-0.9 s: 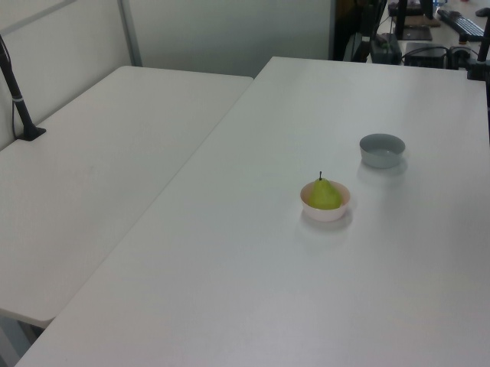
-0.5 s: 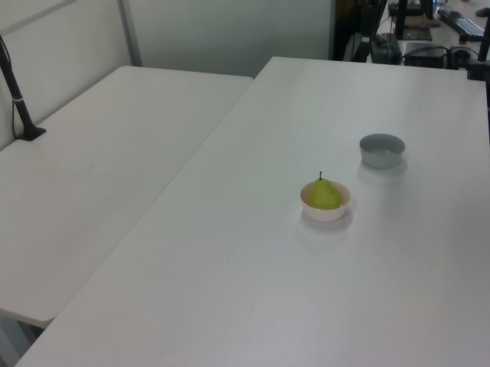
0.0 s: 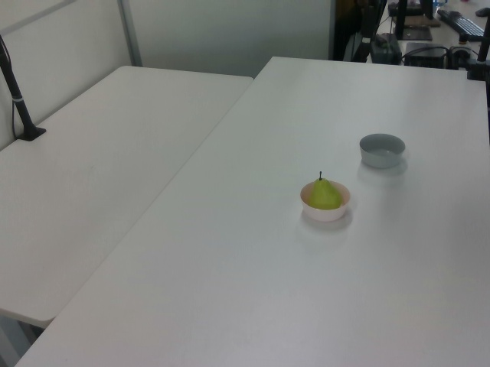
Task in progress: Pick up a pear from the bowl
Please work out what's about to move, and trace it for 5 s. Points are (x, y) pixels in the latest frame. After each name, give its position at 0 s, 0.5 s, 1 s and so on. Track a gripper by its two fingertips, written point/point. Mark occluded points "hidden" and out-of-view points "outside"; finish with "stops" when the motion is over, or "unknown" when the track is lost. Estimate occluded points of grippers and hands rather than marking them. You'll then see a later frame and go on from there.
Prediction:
green pear: (325, 196) (325, 196) (325, 196) (325, 196) (325, 196) (325, 196) (325, 196) (325, 183) (332, 143) (345, 97) (357, 63)
gripper: (370, 41)/(365, 53) (363, 62)/(369, 75) (353, 102)/(359, 118) (337, 146)/(341, 164) (328, 168)/(332, 187) (326, 180)/(330, 199) (323, 191)/(326, 204) (322, 182)/(324, 195) (332, 137)/(333, 148) (345, 93)/(345, 103) (359, 55)/(358, 64)

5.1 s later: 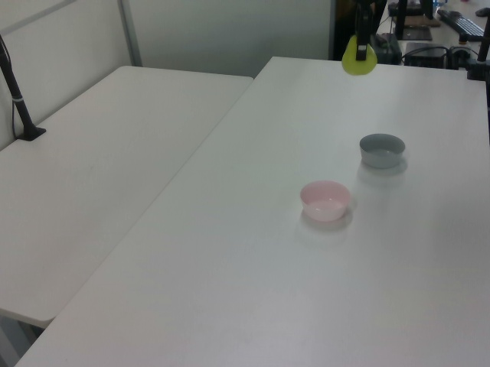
green pear: (359, 57) (360, 47) (355, 77) (350, 101) (348, 113) stops
gripper: (360, 52)/(360, 60) (361, 42)/(362, 50) (356, 72)/(355, 81) (353, 96)/(353, 104) (350, 108)/(349, 116) (350, 101)/(348, 113) (357, 78)/(353, 88) (367, 52)/(361, 61) (376, 43)/(366, 50) (372, 47)/(363, 56) (364, 47)/(355, 57)

